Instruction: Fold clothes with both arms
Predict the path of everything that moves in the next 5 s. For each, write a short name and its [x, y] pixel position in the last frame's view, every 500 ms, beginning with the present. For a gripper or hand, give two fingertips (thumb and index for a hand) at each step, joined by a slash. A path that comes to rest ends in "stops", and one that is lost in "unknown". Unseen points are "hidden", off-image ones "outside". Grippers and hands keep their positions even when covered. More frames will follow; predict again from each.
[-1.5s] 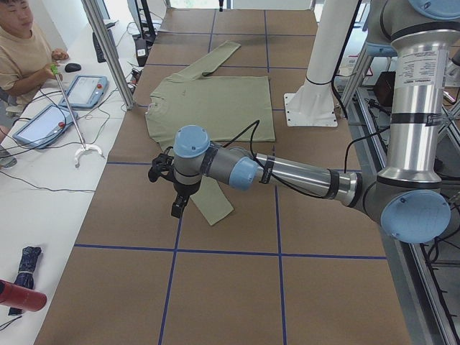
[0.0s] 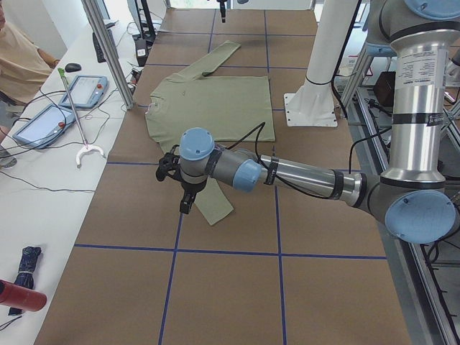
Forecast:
robot's right gripper: [224, 24]/[224, 19] [223, 38]/[223, 33] [224, 44]/[225, 39] [227, 44]/[228, 39] [229, 44]/[229, 41] [227, 44]/[227, 42] [228, 43]/[228, 43] [222, 43]/[222, 43] [203, 51]/[203, 51] [188, 72]/[189, 72] [193, 98]/[193, 98]

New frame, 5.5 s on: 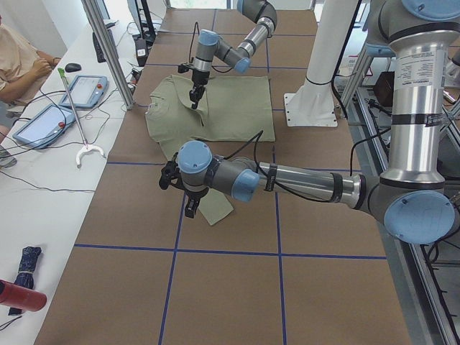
human hand on the left: [46, 62]/[51, 68] [50, 64]/[55, 69] [54, 66]/[58, 71] stops
robot's left gripper: [193, 212]/[201, 189] [194, 205]/[201, 183] [199, 206]/[205, 185] [200, 212]/[205, 192] [204, 220]/[207, 201] [208, 229]/[210, 212] [210, 228]/[212, 213] [211, 229]/[213, 214] [212, 228]/[213, 215] [214, 227]/[215, 215] [213, 213]/[213, 213]
robot's right gripper: [194, 109]/[194, 109] [188, 109]/[194, 106] [185, 74]/[193, 72] [192, 45]/[200, 44] [194, 41]/[201, 41] stops

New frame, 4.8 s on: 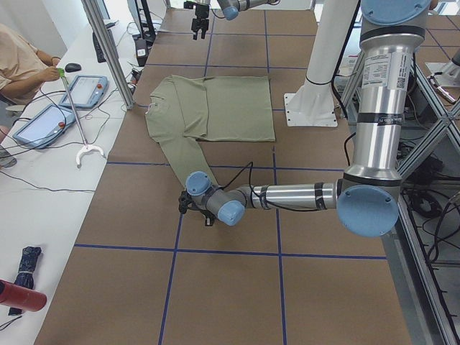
olive green long-sleeve shirt: [205, 120] [205, 117] [206, 115] [206, 112] [207, 110] stops
robot's left gripper: [214, 219]/[214, 217] [212, 195]/[212, 195] [204, 136]/[205, 135] [206, 85]/[206, 84] [202, 68]/[202, 68] [197, 68]/[197, 68] [197, 67]/[197, 64] [204, 83]/[204, 68] [208, 92]/[209, 75] [216, 98]/[217, 81] [216, 98]/[216, 80]
robot's right gripper: [196, 41]/[203, 40] [196, 41]/[203, 40] [200, 37]/[205, 35] [203, 33]/[208, 31] [204, 32]/[209, 29] [205, 30]/[210, 28] [206, 30]/[210, 28] [209, 37]/[215, 35] [230, 60]/[236, 57] [252, 74]/[259, 70] [261, 78]/[266, 75]

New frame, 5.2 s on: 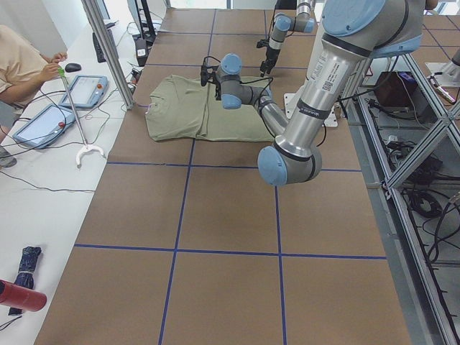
robot's left gripper: [216, 97]/[216, 80] [217, 97]/[217, 80] [217, 97]/[218, 79] [220, 102]/[220, 85] [249, 125]/[244, 109] [270, 139]/[263, 126] [275, 143]/[268, 132] [274, 142]/[270, 135] [273, 139]/[272, 137] [275, 131]/[275, 131] [287, 125]/[287, 125]
robot's right gripper: [262, 78]/[267, 75] [263, 79]/[268, 76] [265, 79]/[268, 77] [266, 77]/[266, 77] [267, 75]/[267, 75] [266, 74]/[267, 74] [266, 73]/[266, 73] [265, 73]/[265, 73] [265, 73]/[265, 73] [266, 71]/[266, 71] [273, 70]/[273, 70]

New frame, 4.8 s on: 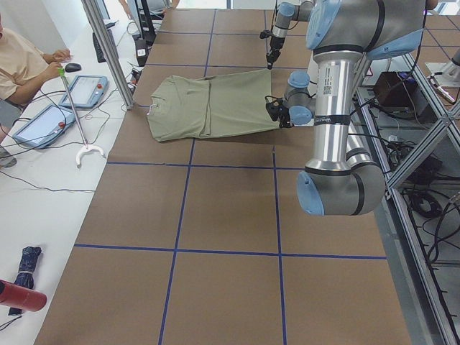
olive green long-sleeve shirt: [212, 106] [209, 108] [205, 109] [201, 110] [195, 110] stops
robot's left gripper: [281, 127]/[281, 127] [290, 121]/[289, 121] [268, 105]/[268, 105] [219, 108]/[219, 108] [185, 120]/[185, 119] [176, 128]/[176, 127] [174, 131]/[174, 131] [171, 126]/[171, 126] [167, 127]/[167, 127] [166, 132]/[166, 128] [166, 133]/[166, 127]
robot's right gripper: [269, 70]/[269, 70] [277, 67]/[277, 67] [258, 61]/[258, 61] [222, 59]/[222, 59] [194, 62]/[194, 62] [183, 67]/[183, 67] [181, 69]/[181, 69] [182, 70]/[182, 70] [182, 70]/[182, 70] [180, 72]/[183, 70] [188, 69]/[193, 66]

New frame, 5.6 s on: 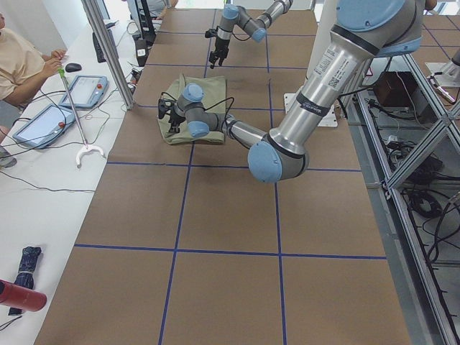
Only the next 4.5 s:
olive green long-sleeve shirt: [193, 110] [193, 110] [193, 110] [193, 110] [193, 110] [195, 109] [210, 104] [221, 101] [232, 97] [239, 95]
robot's left gripper: [170, 132]/[170, 124] [170, 132]/[170, 122] [167, 131]/[167, 121] [167, 132]/[167, 122] [167, 133]/[167, 122] [167, 132]/[167, 122] [168, 128]/[168, 117] [173, 123]/[173, 112] [200, 115]/[199, 103] [218, 117]/[215, 104]
robot's right gripper: [212, 70]/[219, 67] [218, 71]/[226, 68] [221, 76]/[228, 72] [219, 79]/[226, 76] [216, 81]/[221, 78] [220, 75]/[220, 75] [245, 65]/[245, 65] [266, 67]/[266, 67] [287, 72]/[288, 71] [278, 70]/[283, 64]

